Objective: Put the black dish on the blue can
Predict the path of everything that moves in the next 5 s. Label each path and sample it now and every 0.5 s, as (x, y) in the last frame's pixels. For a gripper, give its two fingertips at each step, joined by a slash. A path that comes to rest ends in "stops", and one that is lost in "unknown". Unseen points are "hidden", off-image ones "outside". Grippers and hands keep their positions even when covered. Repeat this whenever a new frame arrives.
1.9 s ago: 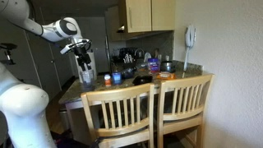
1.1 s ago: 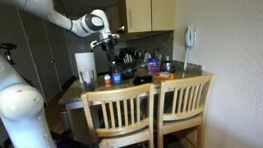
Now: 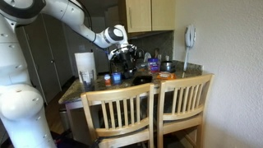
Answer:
gripper: (132, 76)/(128, 77) (132, 68)/(126, 68) (129, 66)/(120, 65) (128, 70)/(117, 69) (128, 71)/(118, 70) (134, 70)/(125, 67) (135, 72)/(127, 69) (139, 80)/(133, 77) (136, 83)/(128, 80) (136, 82)/(127, 80) (138, 81)/(131, 77)

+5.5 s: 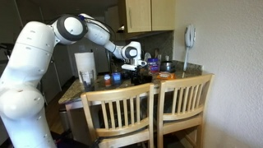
black dish: (143, 80) (143, 79) (144, 79) (144, 79) (147, 72) (141, 60) (126, 57) (118, 65) (118, 68) stops
gripper: (140, 85)/(132, 83) (139, 85)/(133, 83) (137, 84)/(135, 83) (137, 82)/(136, 82) (140, 72)/(140, 72) (134, 59)/(134, 59) (120, 55)/(120, 55) (109, 65)/(109, 65) (107, 70)/(107, 70) (112, 71)/(112, 71) (113, 70)/(113, 70)

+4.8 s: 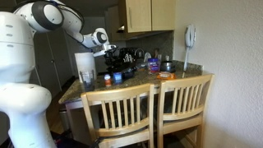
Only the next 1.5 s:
black dish: (120, 68) (117, 70) (114, 72) (112, 74)
gripper: (113, 70)/(113, 70) (114, 71)/(111, 71) (114, 64)/(109, 63) (110, 45)/(105, 42)

